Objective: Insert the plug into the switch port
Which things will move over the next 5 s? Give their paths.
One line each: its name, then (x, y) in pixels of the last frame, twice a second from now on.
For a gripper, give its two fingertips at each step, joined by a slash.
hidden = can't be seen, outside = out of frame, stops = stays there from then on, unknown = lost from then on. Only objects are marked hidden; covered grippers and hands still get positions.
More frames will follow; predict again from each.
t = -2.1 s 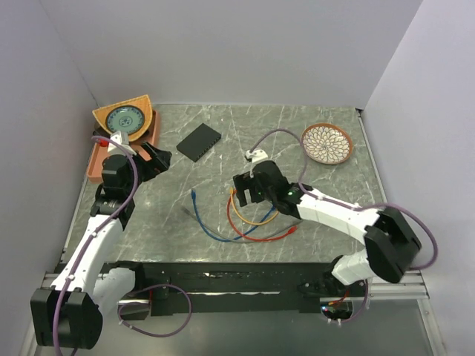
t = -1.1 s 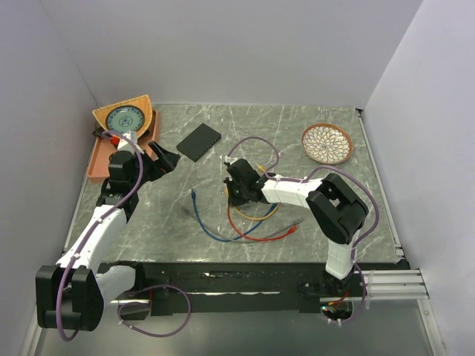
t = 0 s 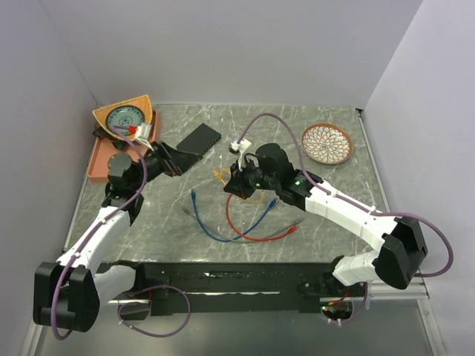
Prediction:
yellow network cable: (243, 186) (242, 187) (243, 188) (243, 190) (239, 190) (233, 184) (230, 181) (230, 185) (234, 187) (243, 190) (248, 192)
robot's left gripper: (192, 154)/(202, 155) (210, 161)/(219, 165) (210, 155)/(218, 160) (219, 161)/(223, 165) (228, 165)/(228, 165) (227, 156)/(227, 156) (224, 154)/(224, 154) (224, 155)/(224, 155) (212, 156)/(227, 148) (184, 139)/(200, 135) (185, 142)/(205, 137)
robot's right gripper: (225, 188)/(225, 188) (227, 186)/(227, 186) (230, 189)/(230, 189) (233, 188)/(233, 188) (233, 189)/(233, 189) (232, 180)/(246, 165) (223, 173)/(237, 161) (227, 167)/(227, 166) (232, 168)/(232, 168) (247, 170)/(247, 170) (251, 170)/(251, 170)

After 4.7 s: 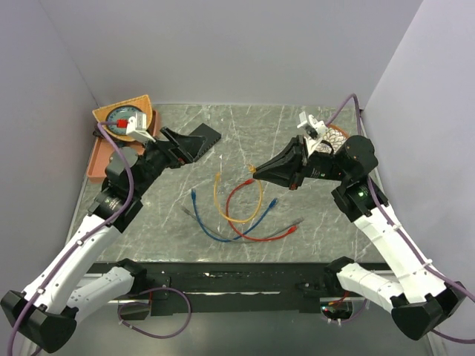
black network switch: (199, 142) (199, 142) (199, 142) (199, 142) (197, 151) (197, 177) (197, 185) stops
yellow network cable: (240, 198) (255, 186) (269, 181) (268, 182) (266, 187) (255, 193) (249, 198) (244, 202) (241, 203) stops
robot's left gripper: (187, 141)/(204, 136) (186, 137)/(207, 132) (189, 128)/(210, 122) (192, 126)/(211, 121) (192, 140)/(209, 135) (192, 168)/(211, 163) (175, 169)/(197, 162) (177, 177)/(197, 169) (180, 180)/(199, 172) stops
robot's right gripper: (253, 172)/(253, 172) (256, 161)/(256, 161) (262, 163)/(262, 163) (262, 166)/(262, 166) (258, 171)/(258, 171) (241, 181)/(241, 181) (227, 193)/(227, 193) (219, 201)/(219, 201) (215, 206)/(215, 206) (213, 207)/(213, 207) (211, 206)/(211, 206)

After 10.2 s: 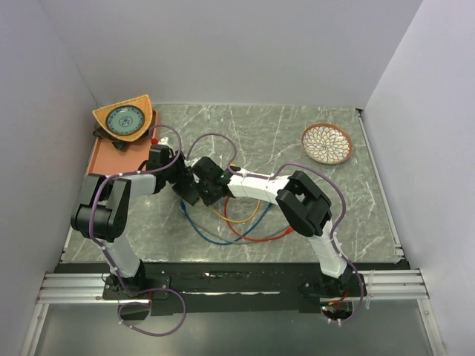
red network cable: (251, 219) (251, 219) (251, 219) (251, 219) (251, 219) (251, 219) (252, 218) (259, 209) (260, 194) (249, 177) (247, 179)
grey network cable: (240, 230) (240, 230) (240, 230) (240, 230) (240, 230) (240, 230) (240, 230) (239, 230) (236, 227) (229, 222) (229, 222)
robot's left gripper: (186, 177)/(196, 173) (186, 177)/(199, 172) (185, 180)/(204, 173) (173, 190)/(193, 180) (169, 180)/(190, 171) (169, 179)/(190, 171) (171, 181)/(191, 173) stops
robot's right gripper: (206, 201)/(206, 201) (206, 201)/(206, 201) (200, 201)/(207, 196) (196, 194)/(212, 182) (209, 202)/(228, 189) (219, 193)/(240, 185) (226, 196)/(238, 193) (234, 195)/(234, 195) (236, 172)/(236, 172) (257, 144)/(257, 144) (261, 143)/(261, 143)

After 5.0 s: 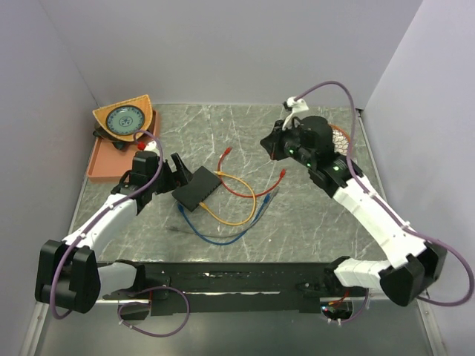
red network cable: (247, 179) (247, 179) (247, 179) (247, 179) (248, 165) (245, 110) (246, 170) (259, 189) (264, 190) (265, 191) (264, 187)
robot's left gripper: (173, 183)/(193, 176) (185, 161)/(207, 156) (206, 158)/(223, 158) (220, 160)/(220, 160) (220, 134)/(220, 134) (199, 75)/(199, 75) (212, 155)/(212, 155) (228, 163)/(228, 163) (234, 165)/(234, 165) stops
robot's right gripper: (262, 141)/(262, 141) (252, 154)/(266, 151) (260, 159)/(276, 158) (265, 163)/(282, 163) (271, 161)/(291, 161) (271, 162)/(291, 159) (262, 160)/(276, 153) (241, 160)/(253, 163) (235, 153)/(241, 156) (231, 152)/(234, 155) (230, 154)/(230, 154)

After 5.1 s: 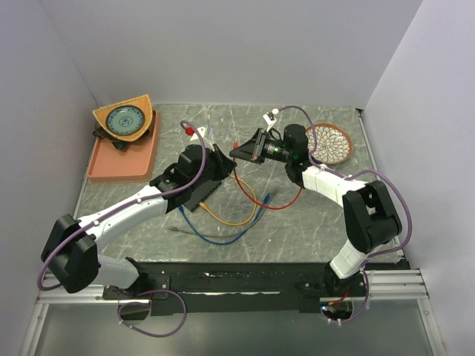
red network cable: (264, 186) (267, 189) (271, 187) (270, 186) (270, 184) (252, 170) (239, 169) (238, 169) (239, 170) (241, 174) (246, 177)
robot's left gripper: (234, 162)/(234, 162) (213, 147)/(229, 145) (226, 146)/(232, 150) (236, 153)/(238, 155) (239, 153)/(239, 154) (223, 145)/(223, 145) (216, 146)/(216, 146) (215, 147)/(216, 147) (216, 147)/(216, 147) (216, 147)/(216, 146) (196, 139)/(211, 132)
robot's right gripper: (230, 154)/(230, 154) (235, 162)/(235, 162) (234, 169)/(234, 169) (234, 168)/(234, 167) (234, 167)/(234, 167) (240, 162)/(252, 150) (220, 163)/(235, 153) (219, 157)/(228, 153) (216, 160)/(222, 157) (219, 159)/(219, 159) (225, 165)/(225, 165)

